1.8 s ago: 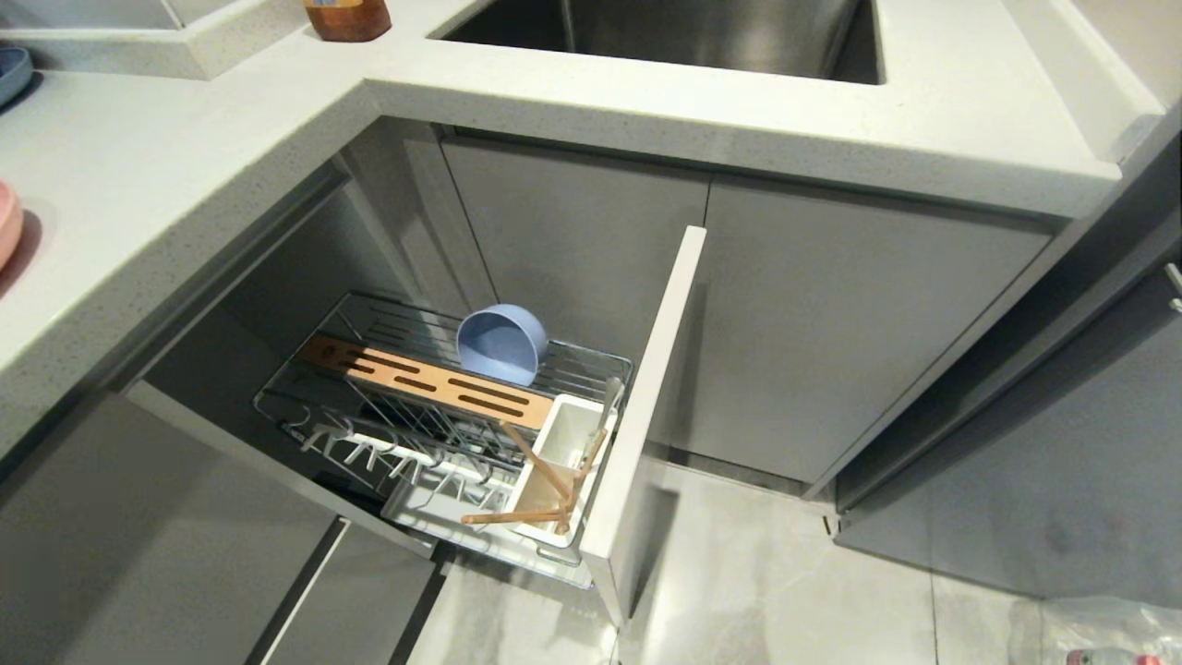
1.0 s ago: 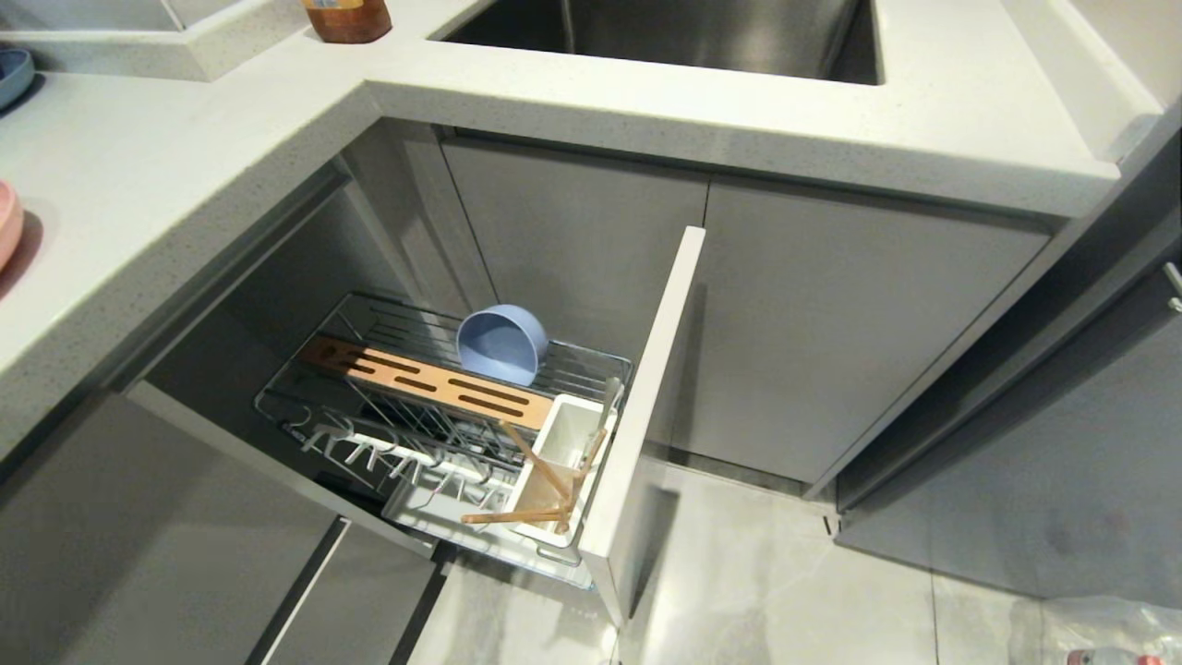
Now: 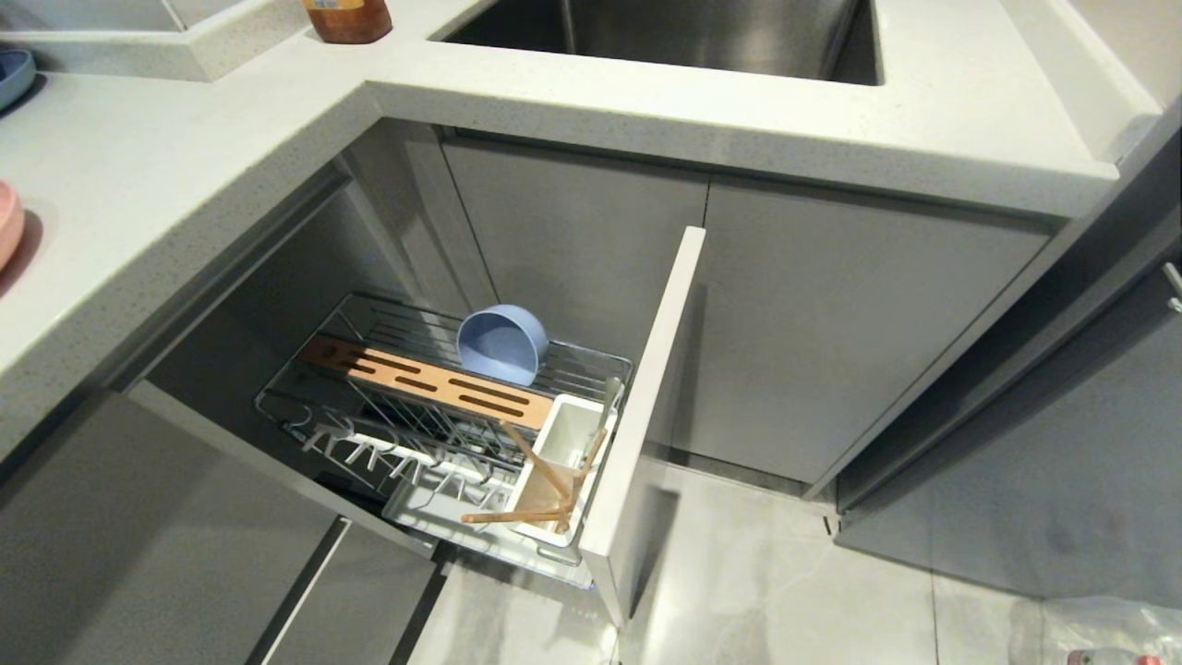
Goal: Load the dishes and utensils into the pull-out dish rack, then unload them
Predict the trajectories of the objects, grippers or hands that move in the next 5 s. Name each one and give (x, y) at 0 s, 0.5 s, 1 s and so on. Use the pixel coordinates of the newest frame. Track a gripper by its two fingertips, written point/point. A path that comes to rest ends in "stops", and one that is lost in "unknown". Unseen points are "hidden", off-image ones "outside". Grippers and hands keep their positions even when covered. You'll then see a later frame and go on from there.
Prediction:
metal spoon: hidden hidden hidden hidden hidden (206, 319) (362, 369) (476, 408) (509, 424) (537, 437) (545, 443)
robot's left gripper: outside outside outside outside (22, 222)/(25, 218) (206, 396)/(208, 394) (368, 409)/(371, 407) (463, 432)/(467, 431) (506, 449)/(510, 448) (529, 448)/(533, 447) (541, 454)/(544, 454)

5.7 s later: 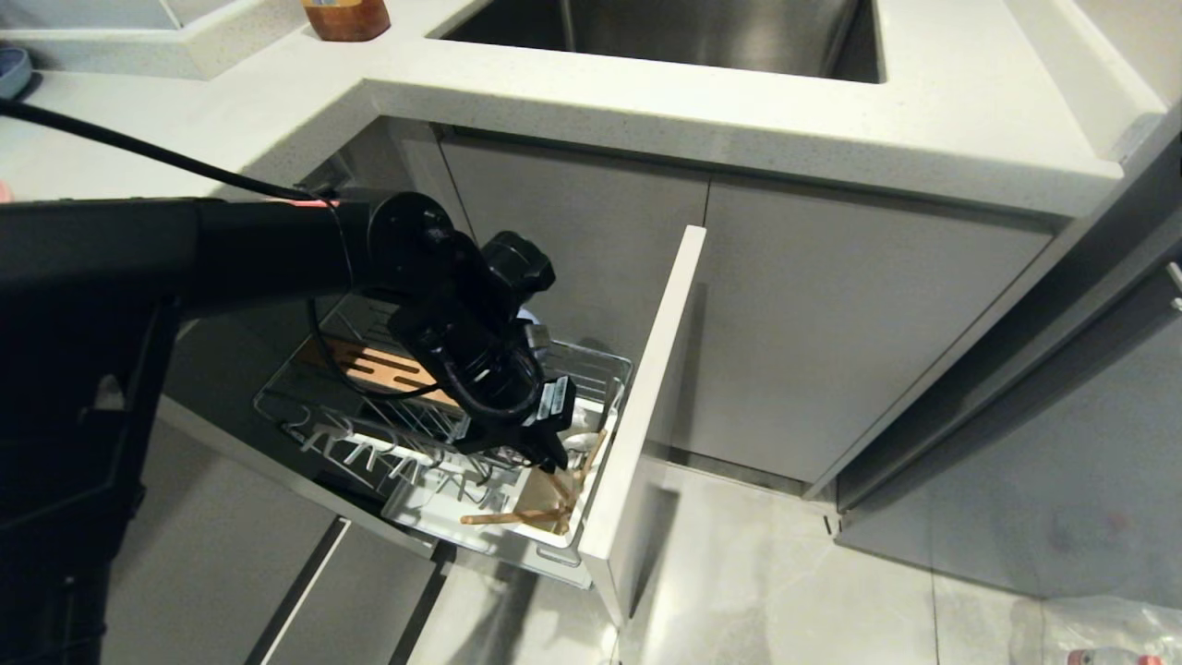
robot's left gripper: (555, 461)/(558, 460) (553, 451)/(556, 450) (537, 448)/(570, 440) (508, 417)/(576, 398) (437, 343)/(492, 324) (151, 229)/(154, 227) outside outside outside/(8, 185) outside/(45, 184) outside/(59, 191)

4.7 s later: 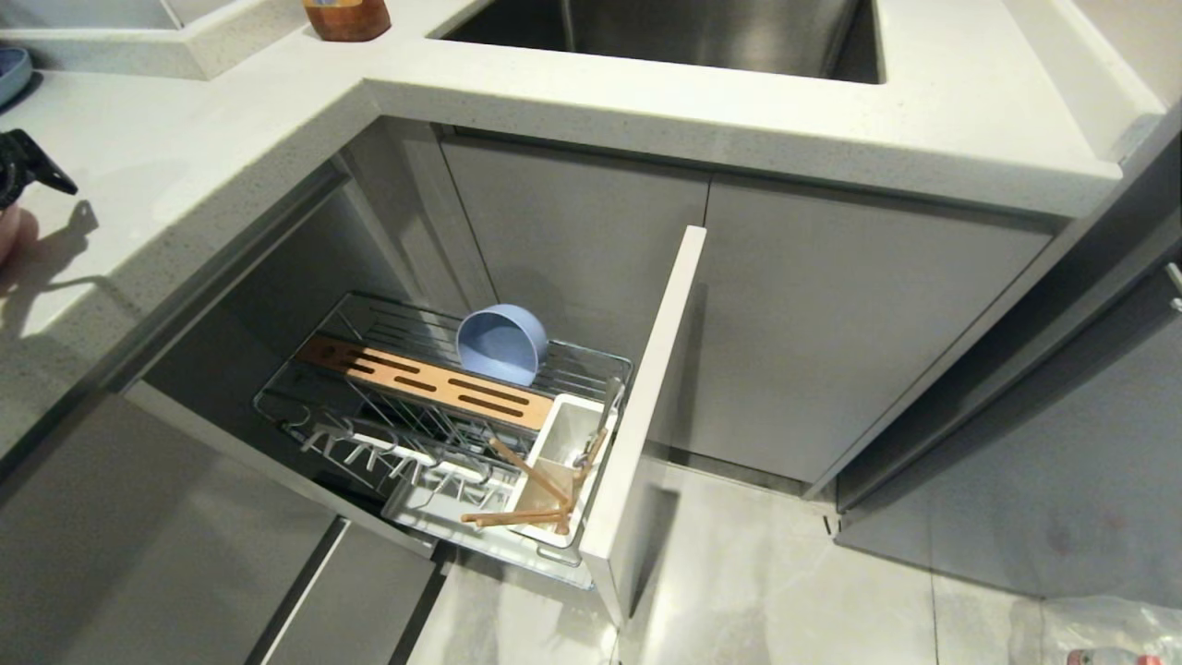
pink plate: (4, 225) (3, 229) (2, 233) hidden hidden hidden hidden hidden hidden hidden (346, 231)
robot's left gripper: outside/(53, 187) outside/(48, 198) outside outside outside outside outside outside outside outside (304, 60)/(305, 57)

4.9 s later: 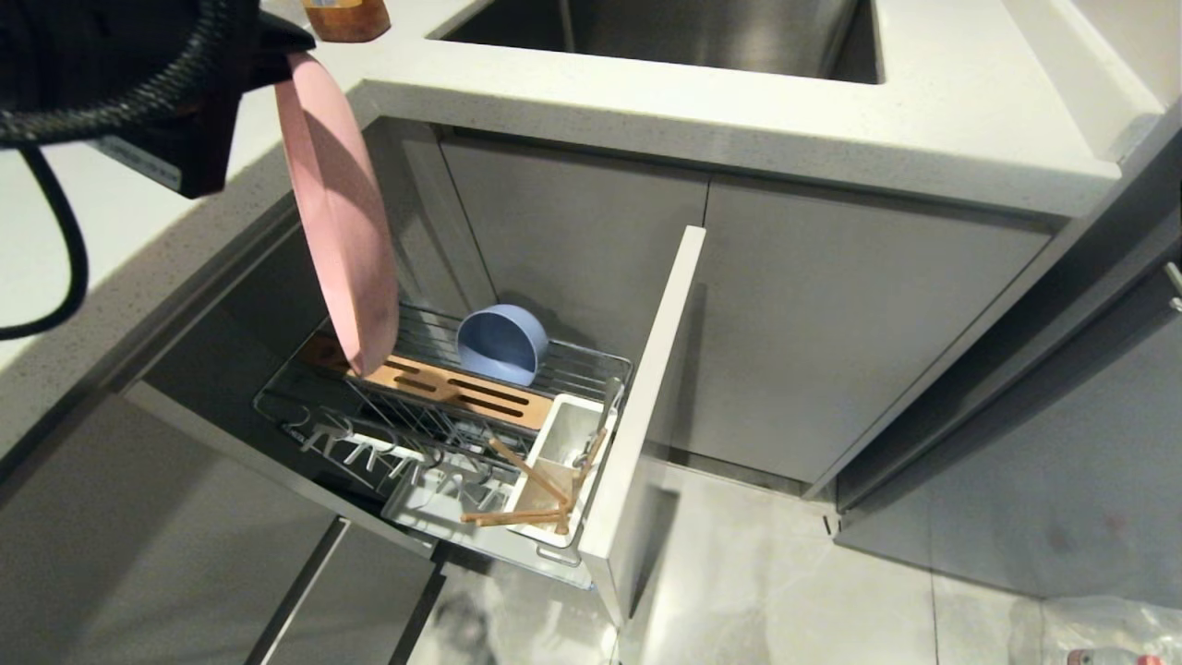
pink plate: (338, 214) (399, 332) (427, 351) (426, 354) (425, 357) (426, 360) (431, 365) (431, 372) (430, 380) (429, 389) (430, 397)
robot's left gripper: (289, 34)/(290, 30) (372, 199)/(373, 196) (387, 231)/(387, 229) (393, 238)/(393, 236) (378, 251)/(378, 250) (377, 256)/(378, 255) (378, 270)/(378, 268) (373, 281)/(373, 279) (373, 295)/(373, 294) (370, 315)/(371, 314) (367, 333)/(368, 331)

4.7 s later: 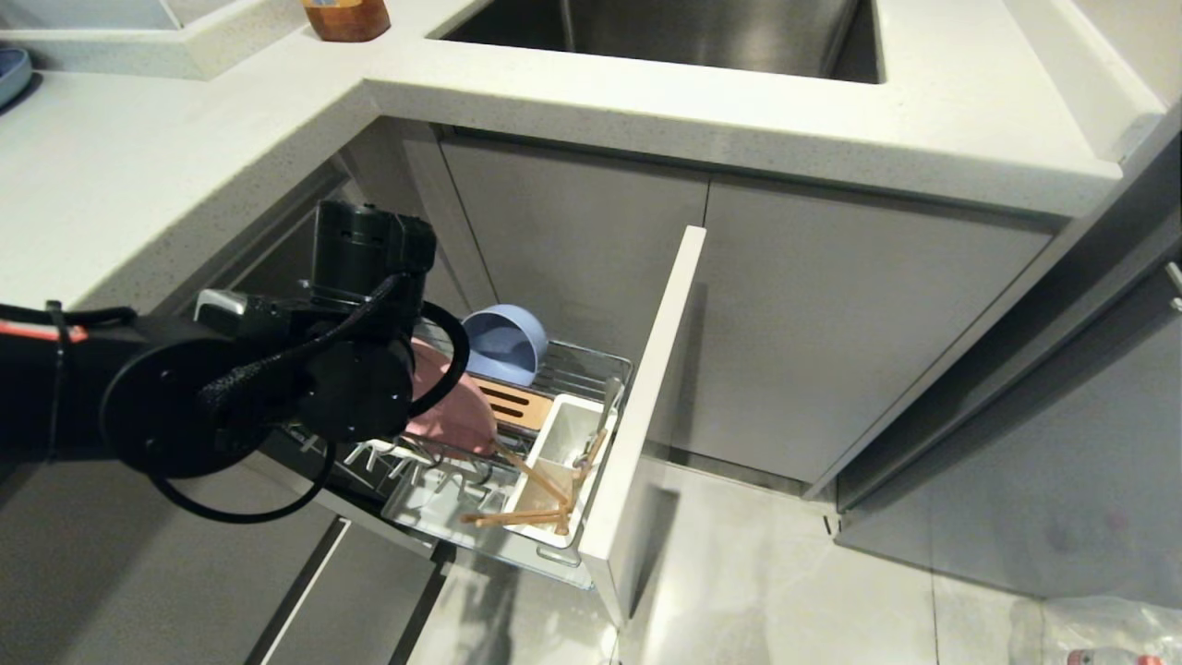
robot's left gripper: (369, 325)/(370, 324) (367, 337)/(368, 335) (369, 356)/(370, 354) (371, 356)/(372, 352) (359, 379)/(380, 318) (338, 377)/(370, 288) (319, 306)/(325, 288) (224, 161)/(225, 159) outside outside outside

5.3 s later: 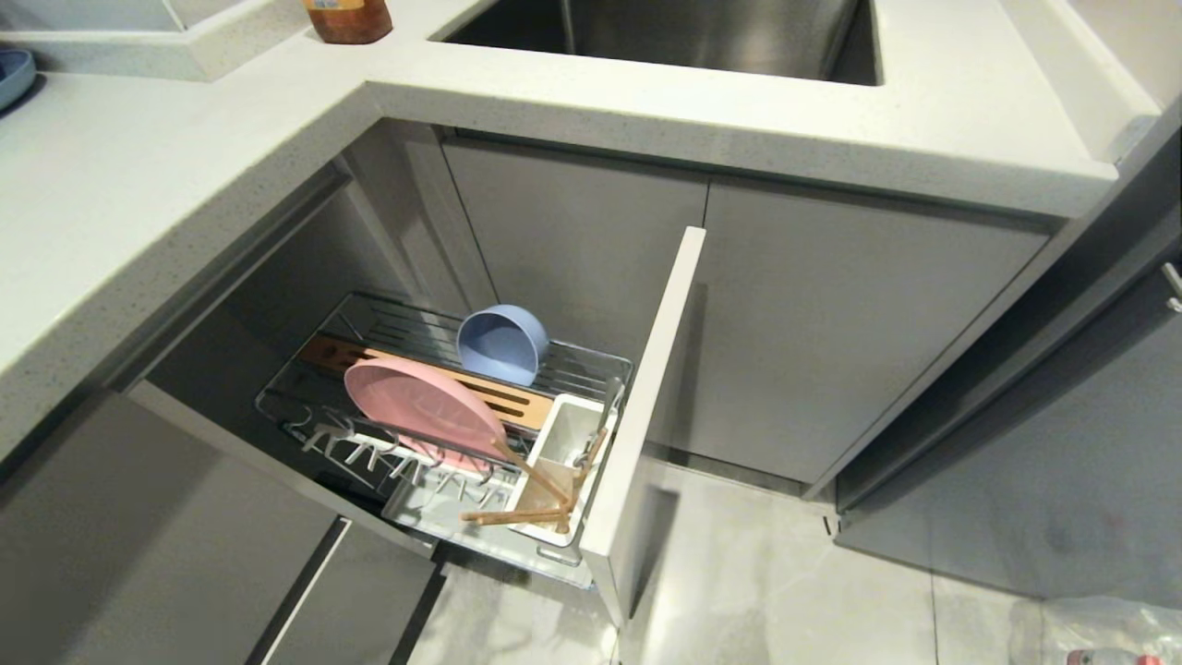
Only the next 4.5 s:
robot's left gripper: outside outside outside outside outside outside outside outside (204, 149)/(206, 146) (296, 286)/(298, 284)

